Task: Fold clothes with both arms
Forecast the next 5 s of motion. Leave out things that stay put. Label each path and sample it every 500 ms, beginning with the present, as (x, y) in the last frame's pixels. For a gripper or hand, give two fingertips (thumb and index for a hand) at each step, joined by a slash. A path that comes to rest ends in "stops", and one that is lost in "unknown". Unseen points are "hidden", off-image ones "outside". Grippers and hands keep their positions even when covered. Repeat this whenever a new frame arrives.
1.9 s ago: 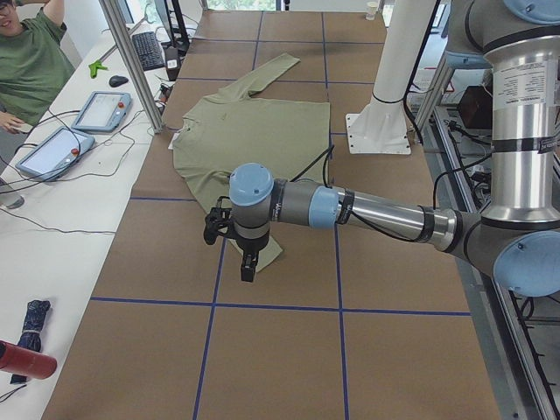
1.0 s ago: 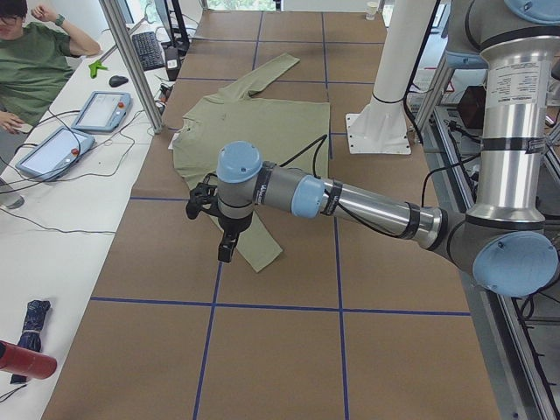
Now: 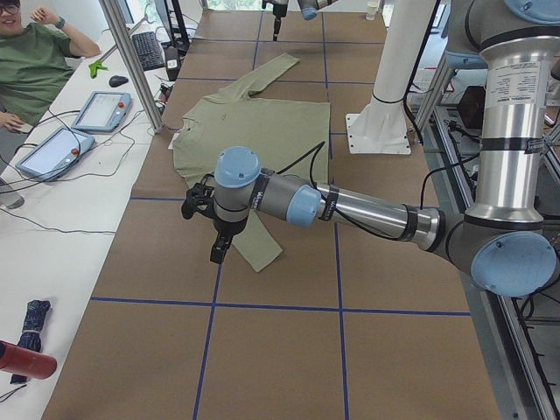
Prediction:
robot's right gripper: (273, 41)/(273, 37) (279, 52)/(280, 48) (283, 55)/(284, 51) (284, 56)/(284, 52) (284, 57)/(284, 53) (284, 57)/(284, 53) (284, 57)/(284, 54) (284, 55)/(284, 55) (280, 49)/(280, 49) (260, 49)/(260, 49) (229, 59)/(230, 58)

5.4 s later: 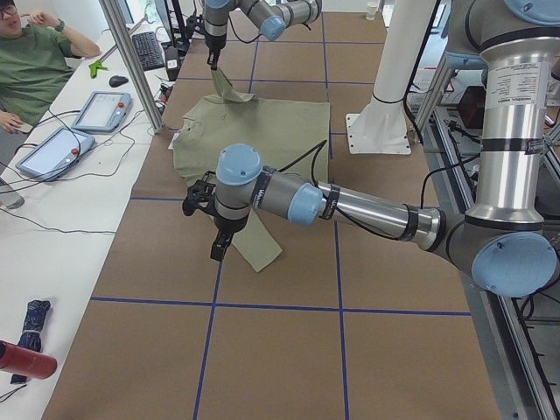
hand on the right: (27, 20)/(20, 15) (26, 21)/(18, 14) (25, 21)/(17, 13) (24, 24)/(16, 16) (22, 26)/(15, 18) stops
robot's left gripper: (219, 257)/(233, 229) (220, 259)/(233, 231) (220, 259)/(233, 231) (219, 258)/(232, 230) (200, 244)/(217, 219) (205, 238)/(224, 216) (238, 239)/(255, 220) (267, 253)/(283, 236) (272, 257)/(289, 242) (270, 257)/(287, 243) (273, 255)/(282, 247)
robot's right gripper: (213, 70)/(213, 69) (220, 103)/(221, 102) (219, 120)/(219, 120) (210, 127)/(214, 119) (199, 111)/(208, 100) (201, 74)/(207, 62) (214, 44)/(216, 35) (222, 35)/(222, 26) stops

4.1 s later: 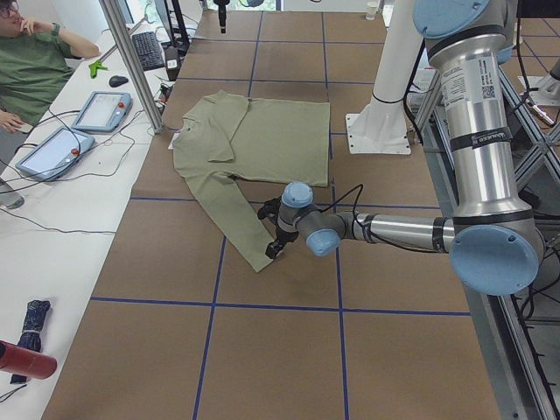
olive green long-sleeve shirt: (247, 156) (247, 156) (247, 156) (246, 153) (246, 148) (247, 143) (248, 140) stops
robot's left gripper: (273, 257)/(290, 242) (270, 257)/(286, 243) (275, 254)/(280, 250) (272, 240)/(272, 239) (222, 188)/(222, 187) (200, 126)/(200, 126) (207, 101)/(207, 100) (230, 100)/(230, 99) (240, 96)/(240, 96) (240, 101)/(245, 88) (218, 124)/(227, 110)
robot's right gripper: (222, 34)/(222, 25) (222, 33)/(222, 24) (222, 33)/(222, 24) (224, 34)/(224, 25) (231, 28)/(230, 19) (238, 17)/(235, 7) (239, 16)/(236, 7) (239, 16)/(236, 7) (239, 16)/(236, 7) (238, 18)/(235, 8) (234, 37)/(232, 27)

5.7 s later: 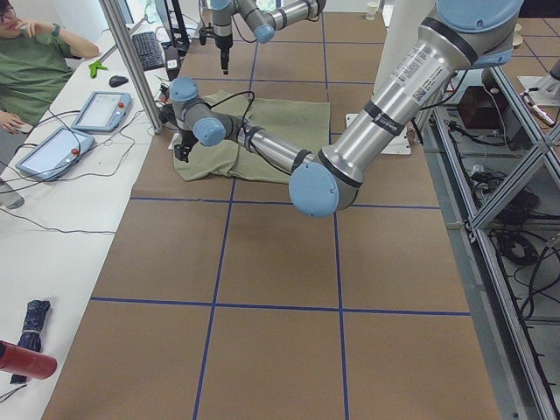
hand on the right: (23, 31)/(16, 26) (23, 31)/(16, 26) (23, 31)/(16, 26) (23, 31)/(16, 26) (23, 31)/(16, 26) (23, 31)/(16, 26) (23, 31)/(16, 26) (23, 28)/(17, 23) (24, 25)/(19, 17) (26, 23)/(21, 16) (27, 23)/(23, 16)
robot's right gripper: (225, 74)/(226, 62) (230, 104)/(230, 90) (232, 120)/(231, 110) (232, 125)/(232, 116) (233, 127)/(233, 118) (234, 128)/(233, 120) (234, 125)/(234, 123) (233, 124)/(233, 123) (230, 110)/(230, 110) (230, 93)/(230, 93) (229, 92)/(229, 91)

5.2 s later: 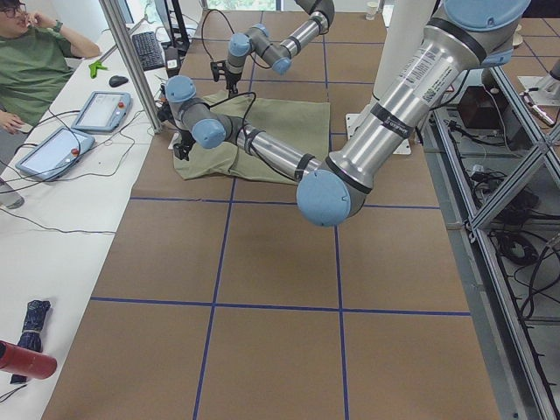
hand on the right: (28, 23)/(24, 16) (28, 23)/(24, 16) (27, 24)/(23, 17) (27, 24)/(22, 16) (26, 24)/(21, 16) (25, 24)/(19, 16) (24, 25)/(17, 17) (22, 26)/(15, 19) stops
robot's left gripper: (187, 159)/(204, 143) (202, 156)/(215, 138) (246, 158)/(253, 138) (285, 174)/(286, 151) (312, 182)/(308, 163) (319, 191)/(315, 172) (322, 188)/(318, 170) (323, 186)/(319, 169) (324, 180)/(322, 176) (324, 173)/(324, 172) (326, 166)/(326, 165)
robot's right gripper: (229, 97)/(227, 90) (237, 97)/(237, 85) (273, 80)/(278, 73) (307, 85)/(314, 81) (316, 89)/(323, 88) (316, 91)/(322, 89) (316, 90)/(322, 89) (316, 90)/(323, 89) (317, 91)/(323, 90) (319, 94)/(326, 92) (325, 99)/(334, 96)

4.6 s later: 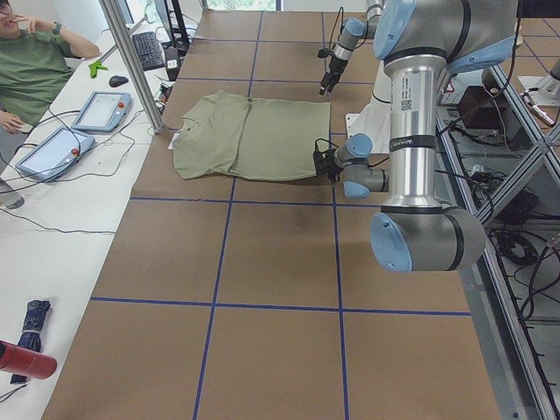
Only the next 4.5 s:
robot's left gripper: (324, 172)/(324, 171) (326, 165)/(326, 165) (326, 164)/(326, 163) stops
robot's right gripper: (320, 95)/(327, 92) (325, 100)/(334, 96) (324, 102)/(333, 99) (323, 103)/(331, 101) (321, 104)/(329, 101) (321, 105)/(328, 102) (322, 107)/(327, 105) (323, 105)/(323, 105) (324, 102)/(325, 102) (323, 105)/(329, 99)

